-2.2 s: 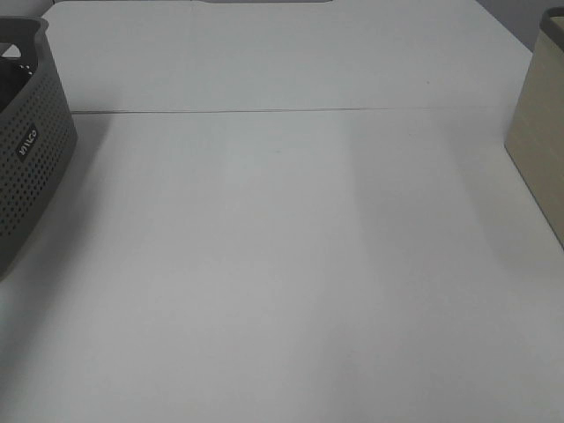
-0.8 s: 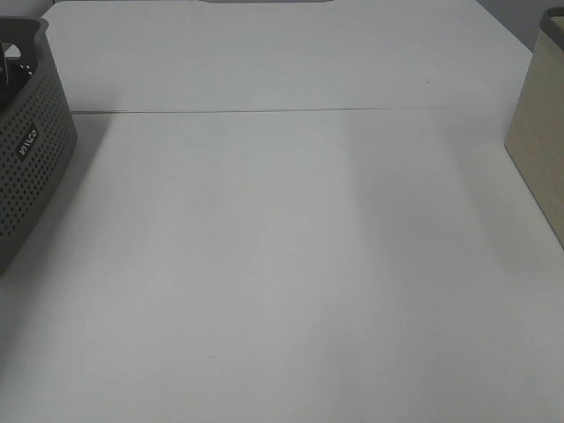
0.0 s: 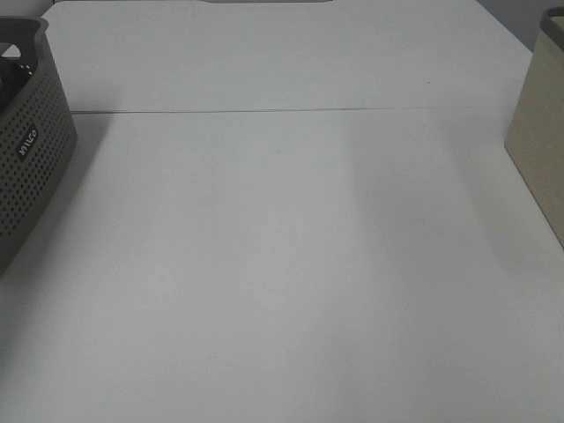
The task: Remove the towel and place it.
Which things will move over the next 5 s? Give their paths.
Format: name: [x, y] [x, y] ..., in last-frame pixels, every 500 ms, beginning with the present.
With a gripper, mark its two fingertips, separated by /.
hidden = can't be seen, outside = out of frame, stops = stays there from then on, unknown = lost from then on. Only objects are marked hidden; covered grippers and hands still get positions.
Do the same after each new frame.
dark grey towel: [11, 82] [11, 80] [11, 70] [32, 61] [90, 81] [137, 88] [160, 84] [165, 85] [167, 86] [167, 88] [173, 90]
right gripper: outside outside outside outside outside outside [339, 120]/[376, 92] [240, 126]/[271, 100] [233, 140]/[252, 125] [242, 145]/[247, 139] [254, 152]/[256, 146]

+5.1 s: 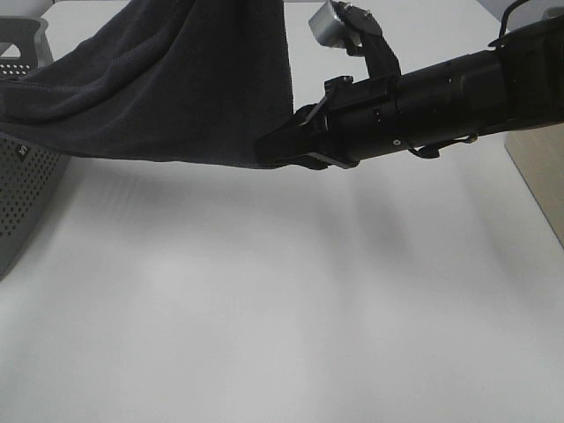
dark grey towel: [174, 90] [186, 84] [222, 75] [356, 108] [302, 97] [299, 80] [251, 82] [229, 70] [257, 69] [253, 67] [241, 68]
right gripper: [256, 152]/[257, 146] [299, 134]/[299, 128] outside outside outside outside outside outside outside outside outside

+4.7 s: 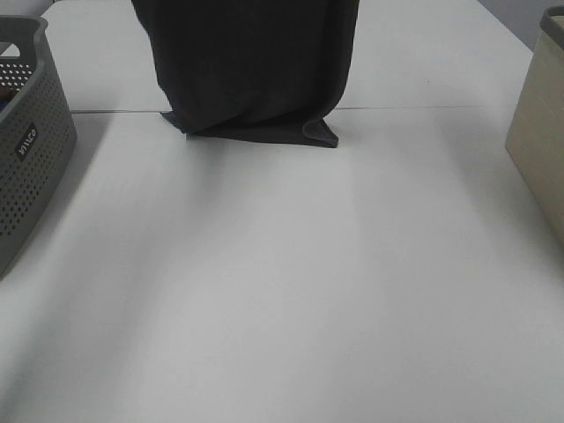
dark grey towel: [252, 67] [236, 68] [221, 75] [214, 121] [231, 183] [253, 272] [248, 308] stops
left gripper: outside outside outside [32, 85]/[39, 78] [39, 201]/[48, 192] [42, 370]/[53, 361] outside outside outside outside outside
right gripper: outside outside outside outside [451, 99]/[459, 106] [507, 278]/[516, 285] [532, 375]/[541, 382] outside outside outside outside

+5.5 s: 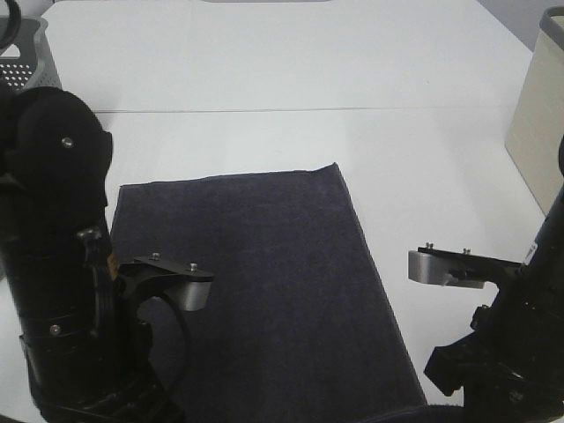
left gripper: [163, 421]/[172, 421] [175, 421]/[196, 421] [166, 421]/[225, 421] [144, 346]/[219, 350] [126, 217]/[188, 227] [119, 212]/[177, 217] [111, 208]/[167, 208] [102, 203]/[156, 197] [81, 194]/[133, 185] [95, 198]/[146, 187] [99, 201]/[149, 189]
right gripper: [467, 421]/[476, 421] [452, 421]/[470, 421] [415, 421]/[467, 421] [396, 323]/[464, 325] [404, 155]/[458, 162] [384, 153]/[435, 161] [365, 150]/[413, 159] [346, 150]/[391, 160] [337, 172]/[381, 184] [335, 177]/[376, 188] [319, 176]/[360, 185]

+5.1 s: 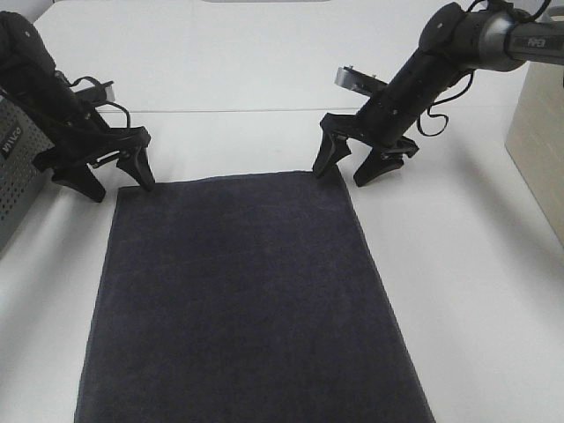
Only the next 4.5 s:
dark grey towel: [246, 308] [248, 308] [250, 308] [250, 291] [247, 275] [246, 266] [247, 265] [246, 269] [246, 273] [246, 281]
left gripper: [100, 201]/[150, 189] [141, 200]/[182, 195] [159, 194]/[173, 191] [170, 146]/[174, 144] [174, 101]/[179, 98] [181, 77]/[186, 74] [187, 84]/[193, 80] [187, 100]/[193, 96] [186, 106]/[192, 103] [193, 110]/[200, 86]
right gripper: [316, 176]/[358, 185] [313, 185]/[341, 184] [324, 183]/[336, 182] [331, 136]/[336, 136] [332, 94]/[336, 95] [331, 72]/[336, 74] [332, 69]/[336, 71] [330, 86]/[334, 88] [326, 104]/[331, 105] [314, 92]/[321, 112]

